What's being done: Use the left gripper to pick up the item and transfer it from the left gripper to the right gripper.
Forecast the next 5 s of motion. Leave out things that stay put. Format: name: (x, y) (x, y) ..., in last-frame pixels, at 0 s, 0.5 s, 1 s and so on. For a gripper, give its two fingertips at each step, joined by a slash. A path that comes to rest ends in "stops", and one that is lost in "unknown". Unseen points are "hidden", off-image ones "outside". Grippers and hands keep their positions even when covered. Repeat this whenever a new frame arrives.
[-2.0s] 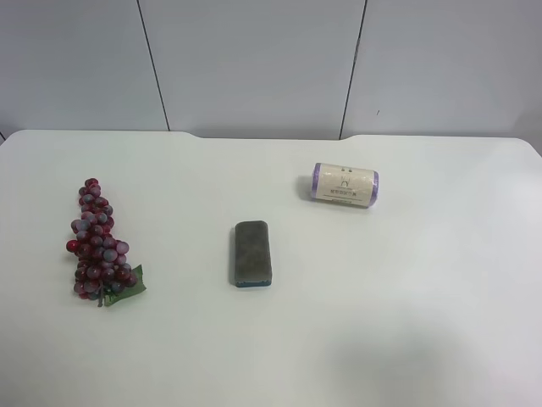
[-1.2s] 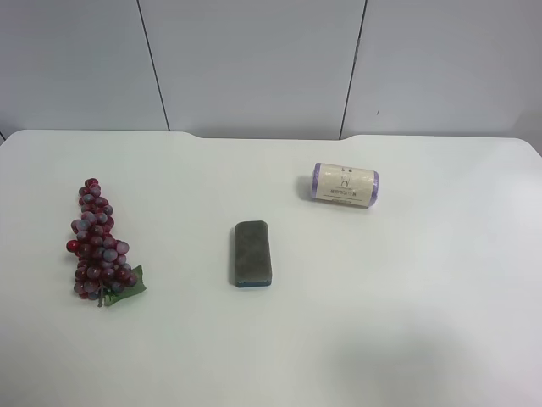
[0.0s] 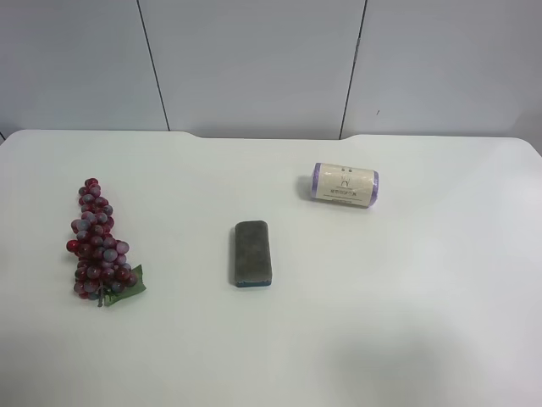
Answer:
bunch of red grapes: (99, 246) (99, 246) (99, 246) (99, 246) (99, 246) (101, 251) (102, 246) (83, 231) (69, 209) (73, 185) (131, 177)
left gripper: outside (18, 248)/(103, 222) (40, 262)/(120, 236) (68, 277)/(139, 251) (77, 283)/(141, 258) (88, 276)/(128, 265) (84, 267)/(115, 257) (63, 237)/(93, 226) (49, 204)/(74, 198) (53, 170)/(70, 172) (112, 156)/(124, 166)

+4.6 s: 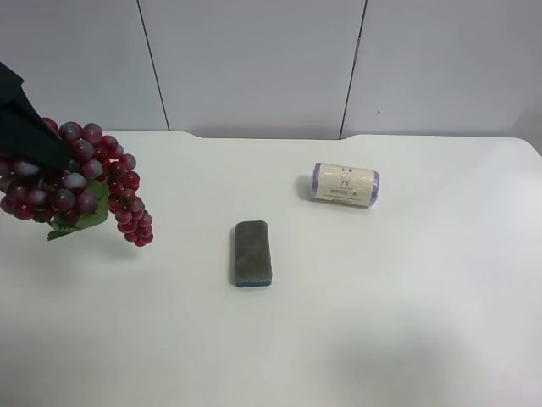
bunch of red grapes: (75, 178) (152, 176) (210, 171) (223, 166) (227, 163) (230, 158) (231, 157) (236, 150) (253, 128) (268, 112) (271, 117)
left gripper: (54, 161)/(69, 165) (135, 154)/(145, 166) (195, 144)/(200, 163) (210, 133)/(211, 156) (214, 123)/(212, 152) (218, 117)/(216, 146) (219, 116)/(218, 144) (224, 106)/(223, 135) (240, 85)/(242, 115) (254, 67)/(258, 98) (260, 62)/(266, 94)
right gripper: outside outside outside outside outside outside (467, 209)/(516, 144) (305, 219)/(356, 142) (278, 210)/(331, 128) (259, 202)/(312, 119) (254, 206)/(300, 129)

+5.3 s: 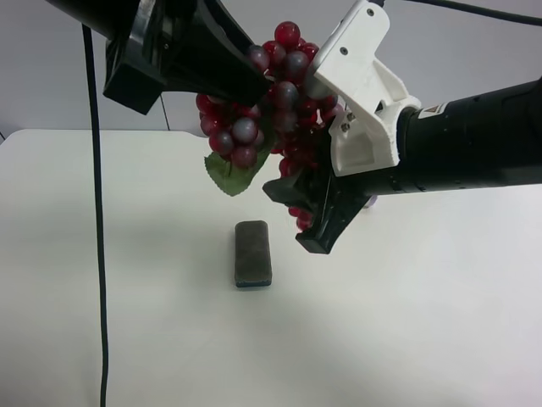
bunch of red grapes: (271, 114) (271, 116) (271, 193) (266, 196) (261, 199) (258, 201) (258, 201) (258, 201) (258, 201) (258, 201) (278, 190)
left gripper: (262, 60)/(268, 92) (258, 59)/(268, 93) (252, 49)/(274, 107) (234, 44)/(259, 112) (217, 39)/(243, 117) (119, 32)/(140, 115) (0, 25)/(11, 109) outside outside outside outside
right gripper: (264, 189)/(286, 153) (267, 185)/(284, 157) (270, 187)/(283, 161) (270, 187)/(283, 161) (270, 187)/(283, 161) (270, 187)/(283, 161) (270, 187)/(283, 161) (270, 187)/(283, 161) (270, 187)/(283, 161) (270, 187)/(283, 161) (288, 176)/(300, 153)

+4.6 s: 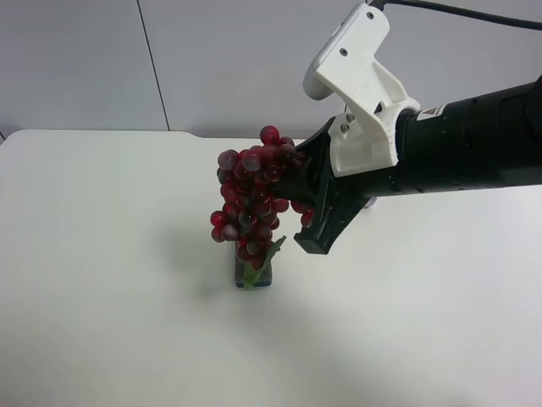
bunch of red grapes: (258, 201) (283, 187) (308, 173) (381, 174) (465, 185) (433, 212) (420, 244) (418, 267) (405, 278) (406, 282) (406, 283)
right gripper: (270, 187)/(283, 161) (292, 173)/(305, 151) (314, 159)/(327, 141) (383, 151)/(397, 139) (462, 153)/(477, 145) (430, 187)/(445, 176) (430, 237)/(445, 225) (440, 282)/(463, 264) (430, 286)/(485, 253) (430, 257)/(493, 221) (459, 217)/(521, 187)

